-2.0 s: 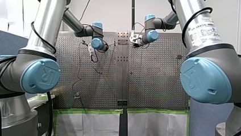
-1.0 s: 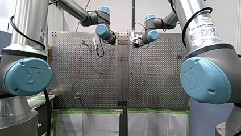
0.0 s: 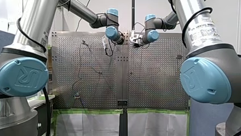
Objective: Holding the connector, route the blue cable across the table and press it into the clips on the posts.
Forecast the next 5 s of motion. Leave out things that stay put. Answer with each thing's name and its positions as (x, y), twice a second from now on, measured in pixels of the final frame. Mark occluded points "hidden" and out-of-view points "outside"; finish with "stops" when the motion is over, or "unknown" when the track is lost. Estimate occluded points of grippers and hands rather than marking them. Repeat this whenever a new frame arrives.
blue cable with connector: (93, 68) (93, 68) (93, 68) (93, 68) (93, 68) (94, 68) (95, 69) (96, 70) (97, 70) stops
robot's left gripper: (122, 41) (122, 40) (123, 44) (121, 46) (123, 46) (123, 50) (123, 55) (123, 62) (124, 71) (126, 69) (127, 73)
robot's right gripper: (134, 45) (134, 45) (135, 45) (135, 45) (135, 46) (135, 47) (136, 55) (138, 62) (139, 66) (140, 72) (142, 73)

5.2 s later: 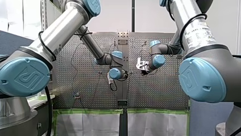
robot's left gripper: (126, 74) (126, 74) (125, 72) (124, 72) (127, 70) (127, 69) (137, 69) (138, 71) (140, 65) (142, 73) (142, 73)
robot's right gripper: (143, 73) (145, 73) (147, 71) (148, 71) (149, 72) (149, 72) (150, 72) (150, 72) stops

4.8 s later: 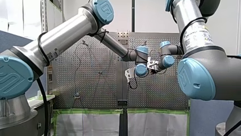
robot's left gripper: (142, 71) (143, 75) (144, 73) (142, 79) (144, 77) (144, 73) (141, 71) (142, 73) (141, 73) (140, 67) (138, 60)
robot's right gripper: (152, 72) (151, 72) (152, 71) (152, 71) (152, 71) (152, 71) (152, 71) (152, 71) (152, 70) (151, 64) (152, 54)

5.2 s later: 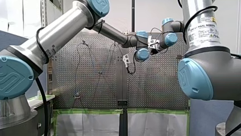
blue cable with connector: (102, 67) (103, 65) (104, 63) (105, 62) stops
robot's left gripper: (137, 56) (138, 43) (139, 46) (140, 45) (140, 44) (142, 47) (142, 44) (140, 43) (138, 44) (140, 48) (141, 50)
robot's right gripper: (151, 52) (151, 50) (152, 45) (155, 44) (154, 42) (154, 44) (154, 41) stops

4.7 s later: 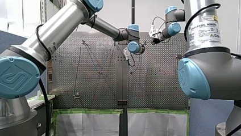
robot's left gripper: (142, 49) (141, 50) (140, 43) (132, 36) (125, 30) (120, 24) (115, 31) (114, 44) (111, 52) (107, 60) (103, 68)

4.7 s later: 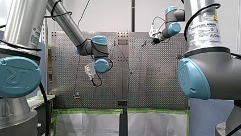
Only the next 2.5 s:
robot's left gripper: (106, 62) (101, 71) (96, 77) stops

